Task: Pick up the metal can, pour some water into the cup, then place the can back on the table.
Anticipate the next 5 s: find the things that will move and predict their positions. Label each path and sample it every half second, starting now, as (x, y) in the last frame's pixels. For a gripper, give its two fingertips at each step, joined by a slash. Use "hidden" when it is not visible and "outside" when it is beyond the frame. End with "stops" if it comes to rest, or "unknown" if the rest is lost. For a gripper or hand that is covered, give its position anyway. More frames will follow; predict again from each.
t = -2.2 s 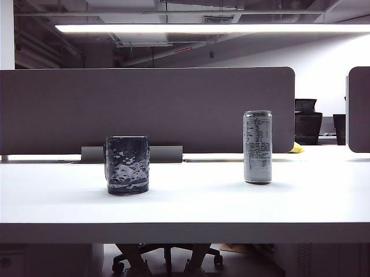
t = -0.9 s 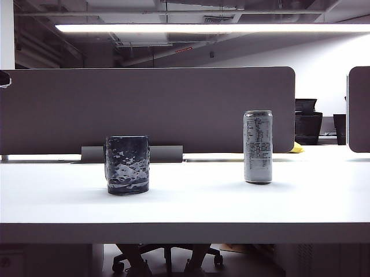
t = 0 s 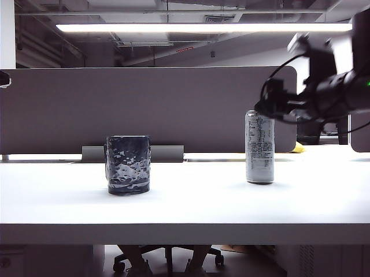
silver metal can: (258, 147) (258, 147) (258, 147) (259, 147) (260, 147) (258, 147) (243, 141) (211, 130) (186, 122) (171, 119) (164, 118)
robot's left gripper: (4, 80)/(4, 80) (4, 80)/(4, 80) (4, 80)/(4, 80) (4, 80)/(4, 80) (4, 80)/(4, 80) (4, 80)/(4, 80) (4, 80)/(4, 80) (3, 80)/(3, 80) outside stops
robot's right gripper: (254, 109)/(289, 112) (242, 124)/(275, 127) (239, 131)/(271, 136) (239, 131)/(270, 136) (241, 132)/(264, 135) (243, 132)/(260, 135) (229, 125)/(244, 128) (194, 117)/(209, 118) (162, 110)/(178, 108) (145, 111)/(160, 105) (137, 114)/(151, 104)

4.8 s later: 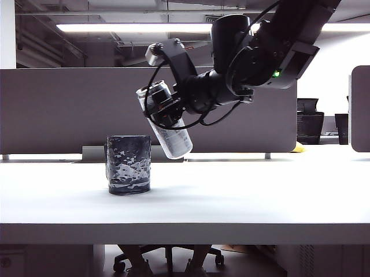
silver metal can: (165, 119) (163, 117) (162, 117) (162, 115) (163, 113) (163, 113) (159, 110) (159, 109) (159, 109) (162, 109) (164, 109)
robot's right gripper: (141, 113)/(156, 105) (139, 116)/(153, 104) (140, 119)/(152, 104) (142, 120)/(151, 103) (142, 120)/(150, 102) (142, 121)/(149, 101) (139, 119)/(144, 98) (140, 118)/(145, 98) (140, 118)/(145, 97) (143, 119)/(148, 98) (145, 120)/(149, 99)

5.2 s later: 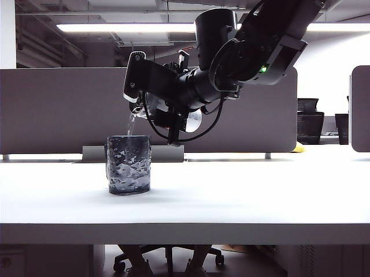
silver metal can: (165, 110) (165, 109) (165, 109) (165, 109) (167, 108) (182, 106) (210, 121) (231, 143) (230, 147) stops
robot's right gripper: (146, 120)/(150, 99) (146, 120)/(150, 99) (146, 120)/(150, 99) (146, 120)/(149, 98) (145, 111)/(155, 93) (162, 102)/(178, 93) (199, 109)/(216, 109) (214, 132)/(230, 134) (211, 133)/(230, 136) (206, 99)/(234, 106) (218, 2)/(235, 11)

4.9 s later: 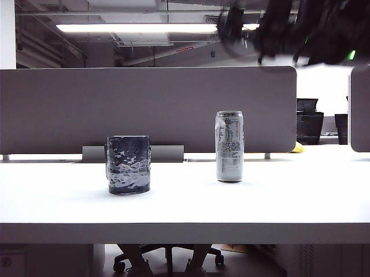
robot's right gripper: (212, 24)/(238, 36) outside outside outside outside outside outside outside outside outside outside

